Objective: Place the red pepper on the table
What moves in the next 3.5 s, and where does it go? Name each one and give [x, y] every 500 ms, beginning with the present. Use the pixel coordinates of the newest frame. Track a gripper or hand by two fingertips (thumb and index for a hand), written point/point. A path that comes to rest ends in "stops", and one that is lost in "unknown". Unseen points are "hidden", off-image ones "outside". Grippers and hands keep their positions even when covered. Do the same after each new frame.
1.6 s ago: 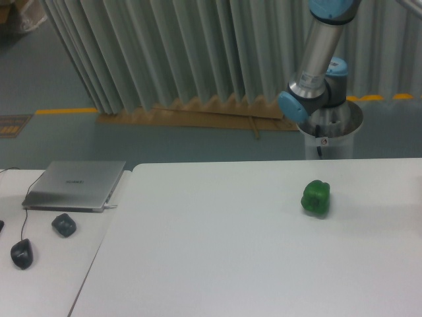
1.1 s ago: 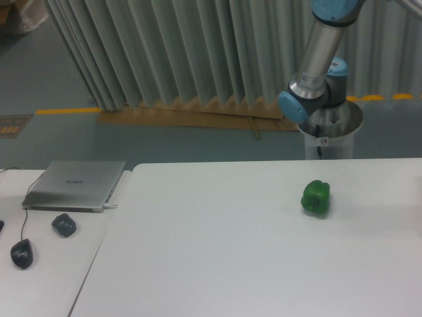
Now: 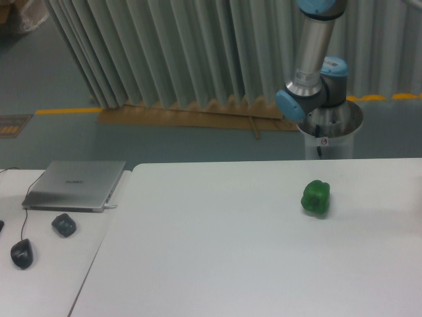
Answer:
red pepper: hidden hidden [414, 204] [399, 223] [388, 238] [420, 254] hidden hidden
human hand: outside outside outside outside outside outside [0, 285]/[4, 267] [4, 268]/[9, 250]
gripper: outside outside [412, 217]/[401, 203] [395, 237]/[385, 222] [387, 249]/[377, 232] [391, 253]/[372, 225] [390, 251]/[370, 221] [385, 240]/[366, 212]

